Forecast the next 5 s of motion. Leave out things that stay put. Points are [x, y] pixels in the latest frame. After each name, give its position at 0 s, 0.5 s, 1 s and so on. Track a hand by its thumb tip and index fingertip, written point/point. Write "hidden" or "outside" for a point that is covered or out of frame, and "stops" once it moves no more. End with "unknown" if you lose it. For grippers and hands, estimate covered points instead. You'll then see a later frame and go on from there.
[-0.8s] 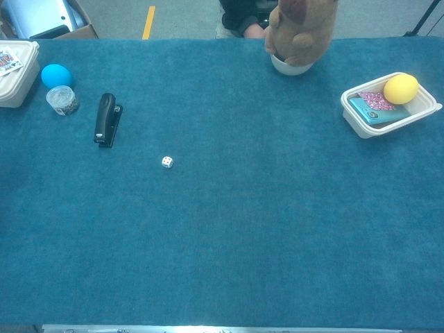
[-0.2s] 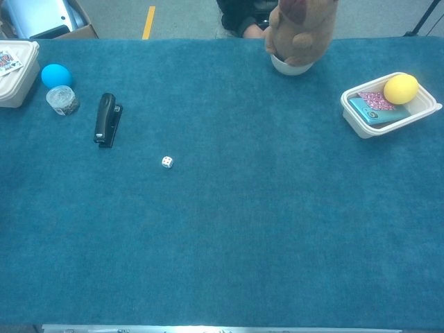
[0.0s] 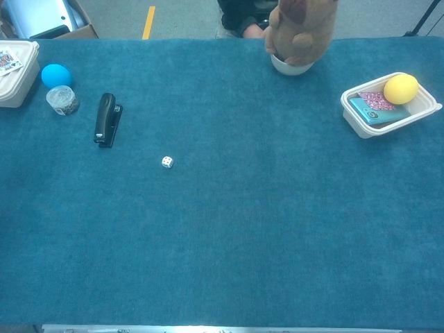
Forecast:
small white die: [167, 162] [167, 162] [167, 162] [167, 162] [167, 162] [168, 159] [169, 156] [169, 154] [168, 151] [167, 148] [167, 148]
left robot hand: outside outside [92, 185]/[118, 144] [126, 198]/[150, 159] [147, 201]/[169, 168] [151, 194]/[171, 162] [151, 186]/[170, 153] [153, 189]/[171, 157] [156, 188]/[172, 157] [156, 181]/[171, 151] [150, 177]/[166, 146]

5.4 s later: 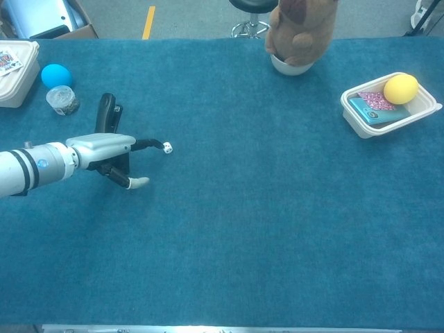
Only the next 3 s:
left robot hand: [148, 180]/[164, 148] [146, 179]/[161, 147] [147, 183]/[161, 152] [153, 181]/[168, 150] [159, 177]/[174, 147] [157, 169]/[171, 138] [149, 160]/[163, 127]

